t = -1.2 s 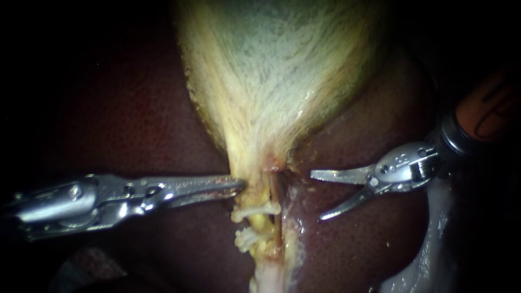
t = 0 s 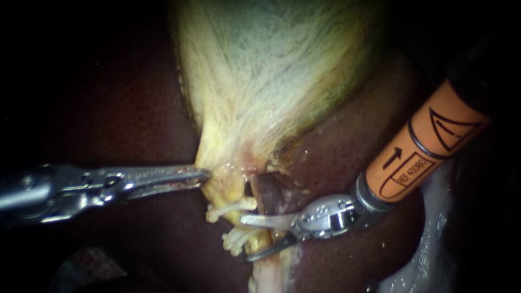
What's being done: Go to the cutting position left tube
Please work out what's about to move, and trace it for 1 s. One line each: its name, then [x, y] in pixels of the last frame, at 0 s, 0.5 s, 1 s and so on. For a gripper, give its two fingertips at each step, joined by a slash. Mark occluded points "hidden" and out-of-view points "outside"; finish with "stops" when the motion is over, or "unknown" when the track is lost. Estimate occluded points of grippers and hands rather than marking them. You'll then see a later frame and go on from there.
right gripper: [241, 219]/[247, 259] [249, 208]/[257, 248] [239, 224]/[219, 260]

